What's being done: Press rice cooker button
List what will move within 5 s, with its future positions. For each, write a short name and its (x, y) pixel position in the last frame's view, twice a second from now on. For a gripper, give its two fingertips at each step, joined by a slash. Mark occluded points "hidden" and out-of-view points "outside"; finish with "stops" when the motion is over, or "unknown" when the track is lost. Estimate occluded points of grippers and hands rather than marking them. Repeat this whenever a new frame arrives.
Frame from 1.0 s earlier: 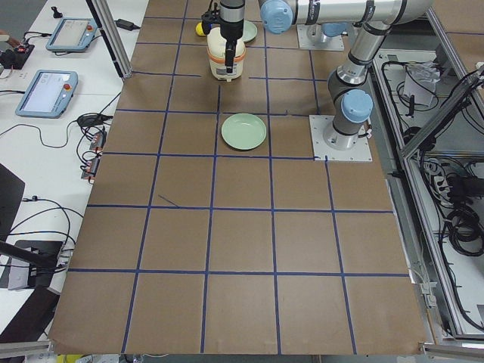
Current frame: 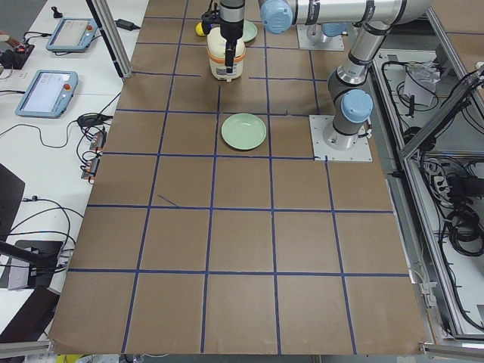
left gripper: outside outside outside (227, 12)/(228, 12) (226, 19)/(228, 19) (226, 24)/(228, 24) (226, 29)/(228, 29) (226, 34)/(228, 34) (226, 33)/(228, 33) (226, 33)/(228, 33) (226, 28)/(228, 28)

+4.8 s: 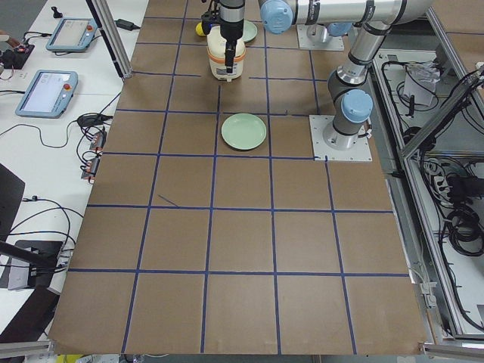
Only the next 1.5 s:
left gripper: (226, 33)/(228, 33) (226, 24)/(228, 24) (227, 15)/(228, 15) (227, 8)/(228, 8)

